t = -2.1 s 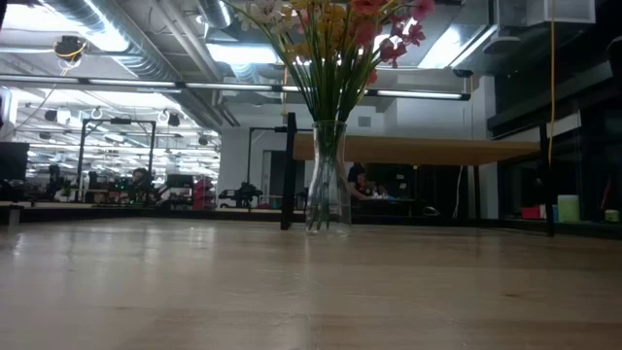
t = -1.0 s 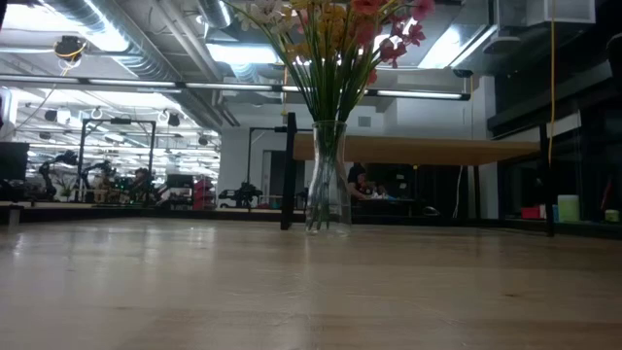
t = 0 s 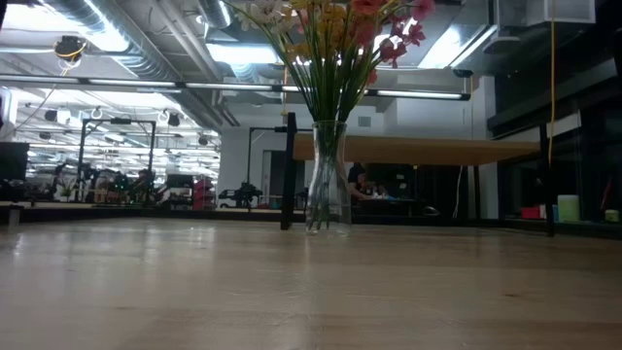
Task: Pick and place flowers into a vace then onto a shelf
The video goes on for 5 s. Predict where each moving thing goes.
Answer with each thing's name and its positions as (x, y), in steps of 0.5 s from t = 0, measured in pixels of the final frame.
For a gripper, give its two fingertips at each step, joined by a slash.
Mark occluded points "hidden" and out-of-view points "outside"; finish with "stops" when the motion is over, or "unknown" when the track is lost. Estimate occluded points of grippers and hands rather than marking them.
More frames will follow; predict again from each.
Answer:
teal glass flower vase: hidden hidden hidden hidden hidden (620, 78) (541, 60) (505, 47) (490, 69) (475, 92) (468, 108)
robot's left gripper: outside outside outside outside outside outside (332, 13)/(332, 13) (313, 29)/(314, 29) (315, 37)/(315, 36) stops
robot's right gripper: outside outside outside outside outside outside (545, 2)/(511, 23) (495, 7)/(485, 22) (467, 34)/(473, 41) (450, 66)/(460, 68) (448, 95)/(459, 97)

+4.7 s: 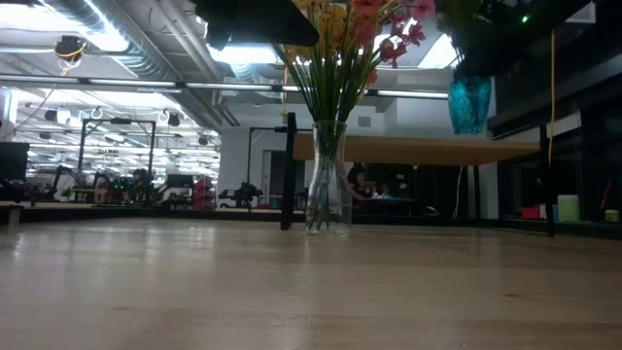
teal glass flower vase: (469, 101) (467, 112) stops
robot's right gripper: (450, 78)/(460, 80) (448, 99)/(459, 101) (447, 99)/(457, 102) (446, 100)/(457, 103) (446, 100)/(457, 104) (446, 101)/(458, 105) (446, 98)/(462, 104) (456, 91)/(470, 99) (471, 75)/(478, 87) (484, 77)/(493, 86) (496, 81)/(513, 83)

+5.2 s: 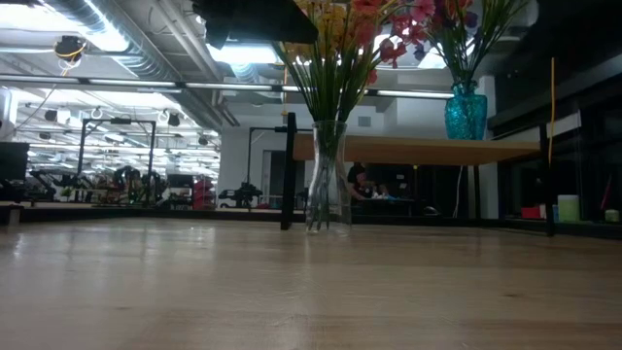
robot's left gripper: (314, 37)/(315, 36) (314, 37)/(315, 36) (314, 37)/(315, 36) (315, 38)/(316, 36) (314, 38)/(316, 37) (316, 42)/(317, 41) (315, 42)/(316, 41) (316, 42)/(316, 41) (316, 42)/(317, 41) (315, 43)/(316, 42) (318, 58)/(319, 57)
robot's right gripper: (504, 61)/(522, 66) (527, 49)/(529, 66) (558, 37)/(557, 39) (564, 43)/(564, 43) (550, 29)/(550, 29) (532, 57)/(532, 57) (501, 50)/(501, 50) (483, 54)/(483, 54) (489, 94)/(489, 94) (498, 94)/(497, 94) (508, 75)/(507, 75)

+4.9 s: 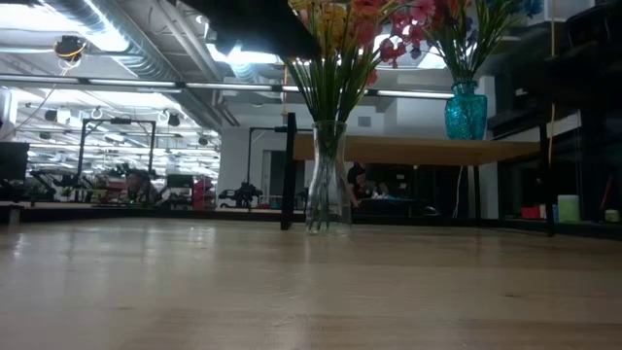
clear glass flower vase: (328, 178) (328, 178) (328, 178) (330, 178) (324, 145) (315, 105) (307, 64) (322, 69) (337, 73) (334, 90) (335, 101)
robot's left gripper: (318, 53)/(319, 53) (313, 111)/(318, 111) (300, 127)/(322, 128) (300, 151)/(330, 155) (325, 151)/(355, 153) (336, 131)/(354, 133) (316, 48)/(332, 38) (332, 48)/(345, 39) (338, 57)/(350, 51) (336, 73)/(348, 69) (337, 87)/(349, 84)
robot's right gripper: (511, 78)/(510, 78) (503, 85)/(502, 85) (503, 86)/(502, 86) (503, 85)/(502, 86) (503, 85)/(502, 86) (503, 85)/(502, 86) (503, 86)/(502, 86) (503, 86)/(502, 86) (494, 93)/(493, 94) stops

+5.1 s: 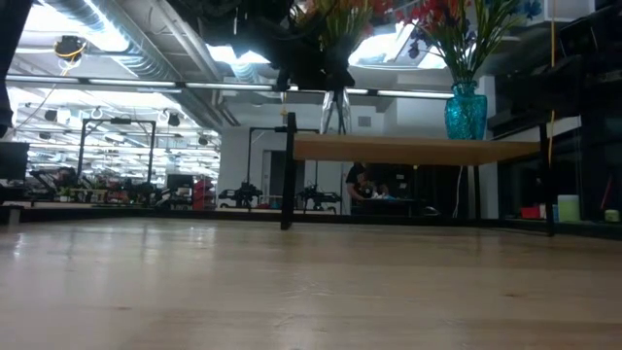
robot's left gripper: (337, 86)/(349, 83) (334, 89)/(349, 86) (332, 97)/(348, 96) (330, 90)/(346, 89) (323, 76)/(336, 75) (315, 81)/(321, 80) (268, 80)/(268, 80) (203, 76)/(203, 76) (180, 91)/(180, 91) (174, 94)/(174, 94) (174, 94)/(174, 94)

